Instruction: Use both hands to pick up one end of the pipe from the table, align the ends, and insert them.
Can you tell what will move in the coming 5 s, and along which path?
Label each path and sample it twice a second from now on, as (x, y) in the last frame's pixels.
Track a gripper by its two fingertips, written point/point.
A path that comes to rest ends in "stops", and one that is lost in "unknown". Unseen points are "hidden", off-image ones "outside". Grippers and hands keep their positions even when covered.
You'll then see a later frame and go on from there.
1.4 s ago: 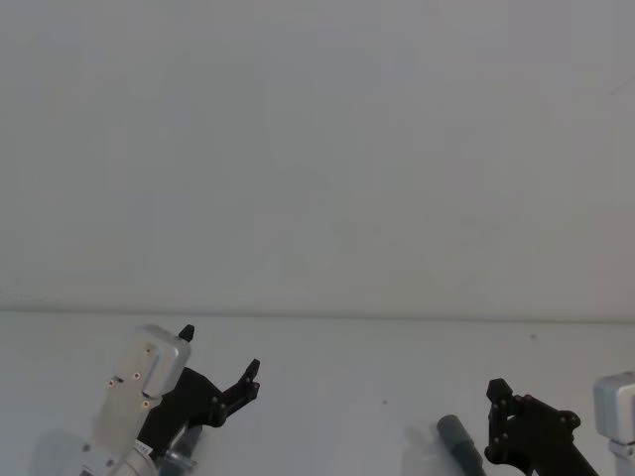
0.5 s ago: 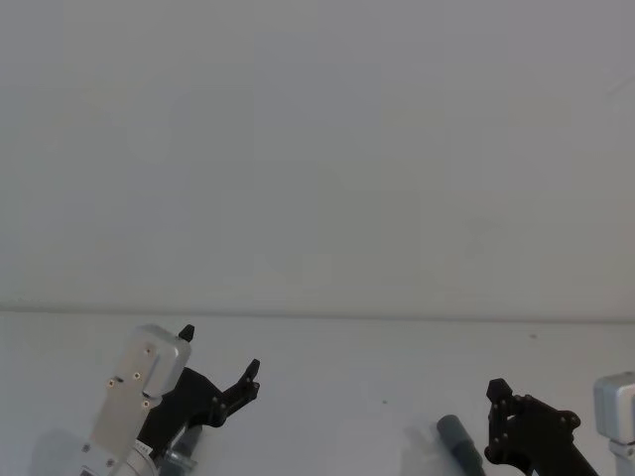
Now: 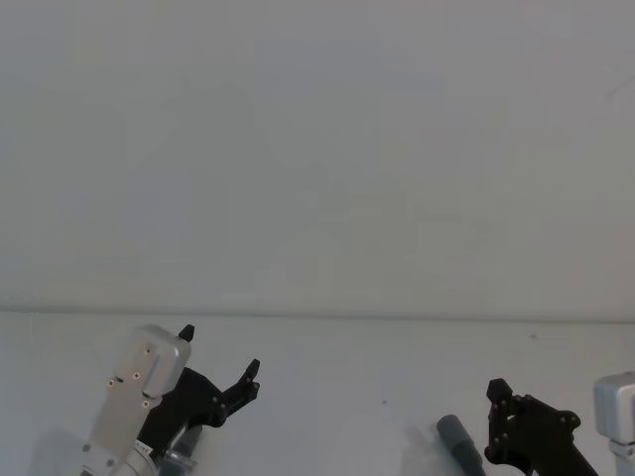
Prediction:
left gripper: (190, 326)/(257, 361) (190, 326)/(257, 361) (190, 326)/(257, 361) (190, 326)/(257, 361) (188, 330)/(255, 365) (176, 351)/(242, 384) (156, 370)/(223, 400) (130, 386)/(201, 408) (129, 410)/(201, 425) (132, 415)/(204, 431) (127, 429)/(201, 439)
right gripper: (493, 382)/(501, 380) (485, 381)/(505, 376) (477, 380)/(508, 373) (467, 382)/(517, 371) (458, 386)/(527, 370) stops

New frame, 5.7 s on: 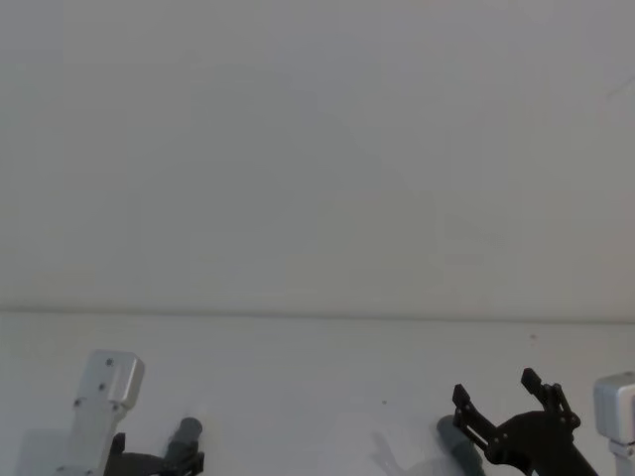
left gripper: (121, 433)/(195, 441) (128, 444)/(201, 451) (135, 444)/(207, 452) (140, 443)/(212, 453) (142, 443)/(213, 454) (142, 444)/(213, 454) (144, 444)/(213, 454) (154, 445)/(202, 451) (164, 447)/(190, 451) stops

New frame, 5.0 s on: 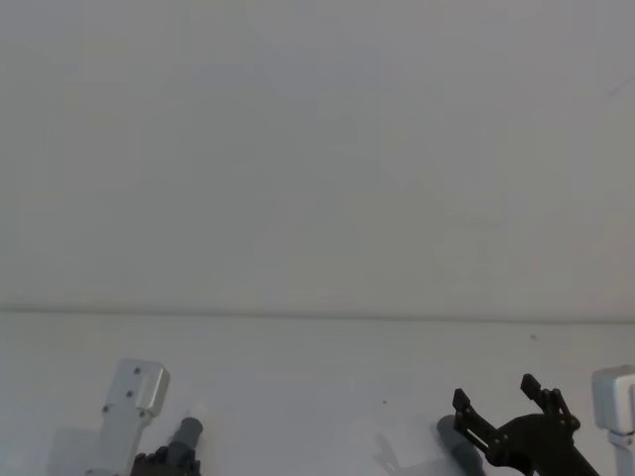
right gripper: (458, 390)/(526, 376) (460, 408)/(527, 398) (459, 426)/(527, 416) (456, 432)/(523, 422) (452, 438)/(518, 428) (452, 444)/(518, 433) (453, 449)/(519, 438) (450, 451)/(514, 440) (451, 453)/(508, 442) (456, 454)/(500, 444) (461, 454)/(492, 446)

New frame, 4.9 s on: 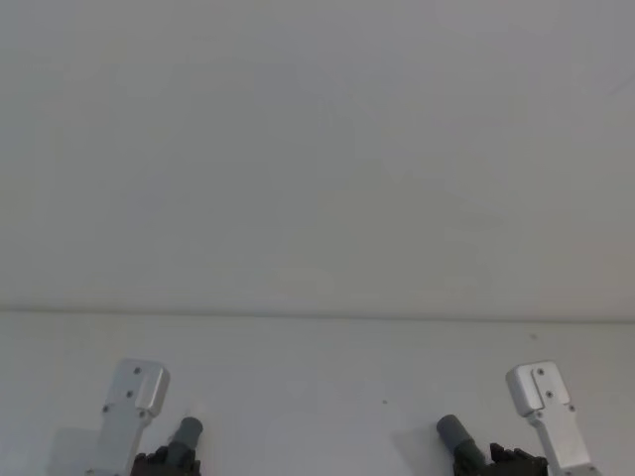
gray pipe with white connector: (183, 447) (183, 447) (183, 447) (181, 438) (179, 428) (181, 419) (187, 410) (195, 404) (207, 412) (221, 422) (235, 432)
gray pipe with socket end: (463, 446) (467, 444) (467, 444) (463, 437) (460, 430) (450, 430) (430, 443) (413, 455) (405, 463) (397, 467) (388, 470)
left gripper: (164, 447)/(190, 451) (164, 447)/(190, 451) (164, 447)/(190, 451) (163, 437)/(190, 442) (162, 427)/(189, 434) (164, 417)/(190, 426) (169, 407)/(194, 420) (176, 400)/(199, 416) (187, 406)/(208, 426) (201, 414)/(220, 435) (215, 421)/(233, 445)
right gripper: (459, 454)/(493, 445) (467, 453)/(487, 447) (467, 453)/(487, 447) (463, 446)/(483, 439) (460, 439)/(480, 431) (452, 442)/(471, 431) (439, 458)/(455, 444) (429, 472)/(441, 456) (429, 474)/(441, 468) outside outside

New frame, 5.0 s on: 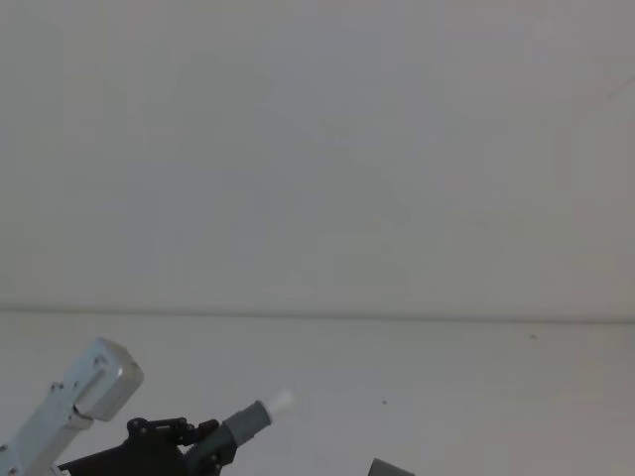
gray pipe with white connector: (235, 432) (253, 454) (272, 463) (285, 467) (297, 472) (308, 474) hidden hidden hidden hidden hidden
gray pipe with socket end: (388, 470) (387, 469) (375, 472) hidden hidden hidden hidden hidden hidden (352, 474) (351, 474)
left gripper: (215, 421)/(233, 445) (231, 442)/(244, 468) (238, 457)/(247, 474) (243, 464)/(251, 474) (249, 471)/(254, 474) (253, 474)/(257, 474) stops

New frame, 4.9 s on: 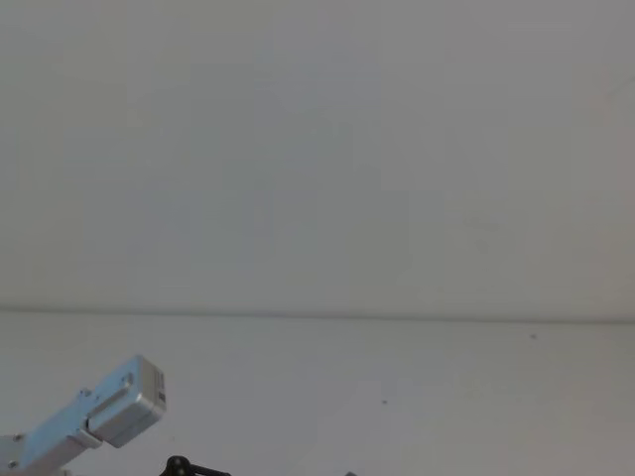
left gripper: (258, 474)/(262, 474) (258, 474)/(261, 474) (255, 474)/(258, 474) (254, 474)/(256, 474) (252, 474)/(255, 474) (251, 474)/(253, 474) (248, 474)/(250, 474) (246, 474)/(248, 474) (242, 474)/(243, 474) (238, 474)/(239, 474) (237, 474)/(238, 474)

